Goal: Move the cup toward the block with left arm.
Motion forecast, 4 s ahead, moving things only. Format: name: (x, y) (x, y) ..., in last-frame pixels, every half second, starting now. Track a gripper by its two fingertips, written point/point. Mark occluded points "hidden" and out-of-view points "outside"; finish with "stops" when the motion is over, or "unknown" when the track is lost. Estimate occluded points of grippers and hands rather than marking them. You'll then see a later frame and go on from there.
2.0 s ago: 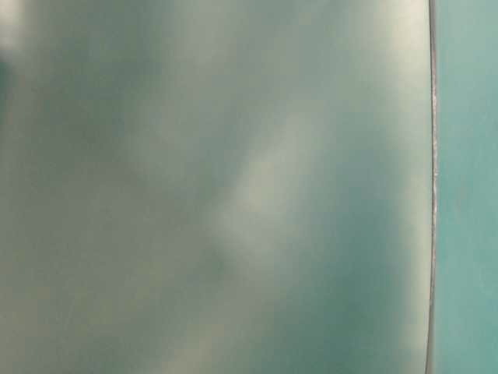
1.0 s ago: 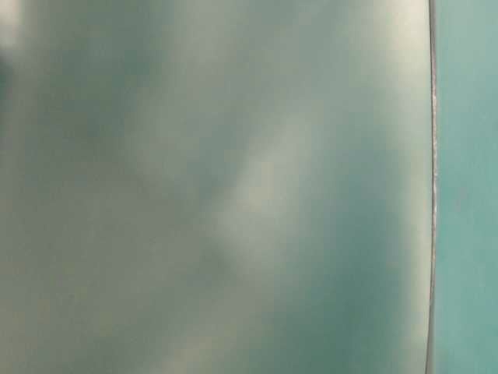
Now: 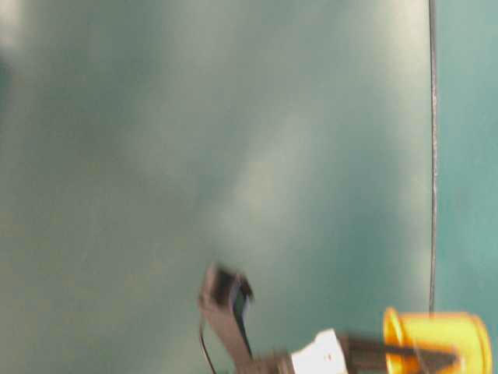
orange plastic cup: (437, 348) (421, 223) (404, 98) (427, 64) (446, 45) (461, 37) (468, 45) (475, 36) (481, 19)
black and white gripper: (457, 358)/(447, 372) (443, 227)/(434, 244) (429, 96)/(420, 116) (457, 59)/(447, 79) (482, 38)/(470, 57) (496, 30)/(487, 49) (496, 42)/(494, 61) (496, 31)/(496, 54) (496, 18)/(496, 38)

